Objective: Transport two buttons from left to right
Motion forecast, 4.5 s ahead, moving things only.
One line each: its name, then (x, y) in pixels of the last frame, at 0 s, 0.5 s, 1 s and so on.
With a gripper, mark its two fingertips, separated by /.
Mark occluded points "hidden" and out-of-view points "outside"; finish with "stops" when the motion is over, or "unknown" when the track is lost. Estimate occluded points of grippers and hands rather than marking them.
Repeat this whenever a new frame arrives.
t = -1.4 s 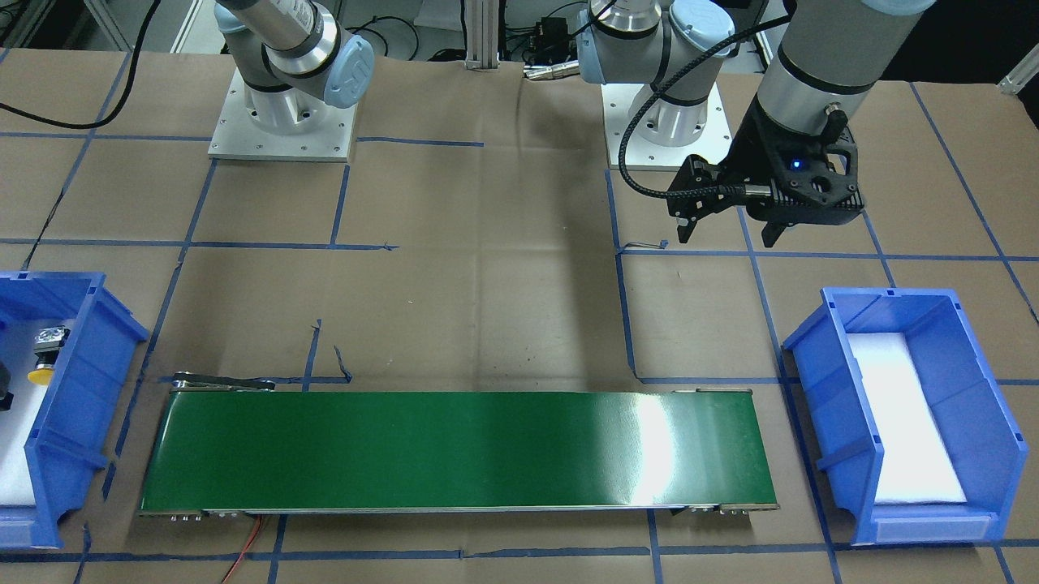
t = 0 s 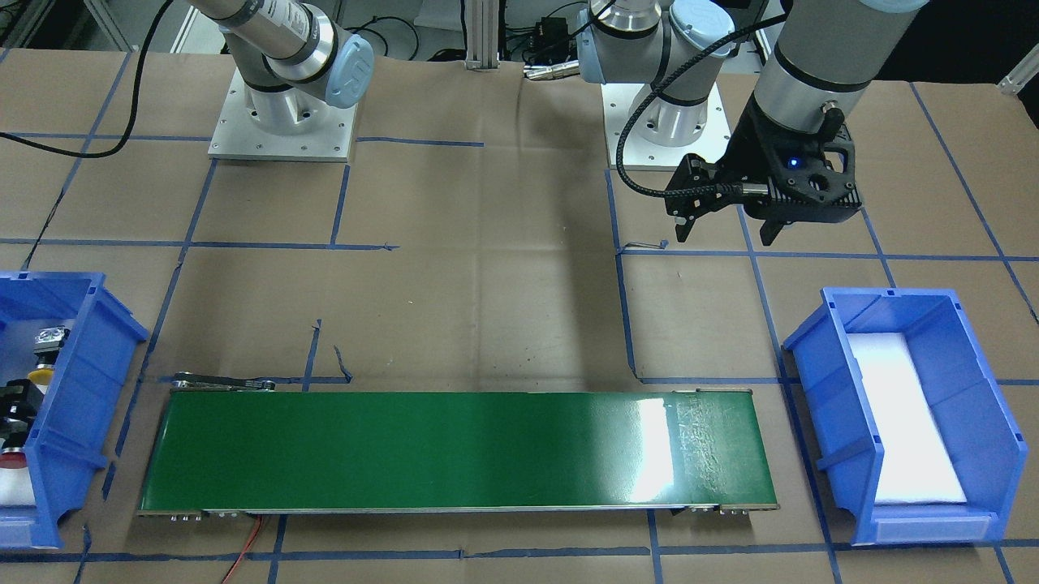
robot's right gripper: (39, 421)/(4, 426) (31, 424)/outside outside outside (77, 281)/outside (231, 204)/(143, 200) (289, 208)/(206, 205) stops

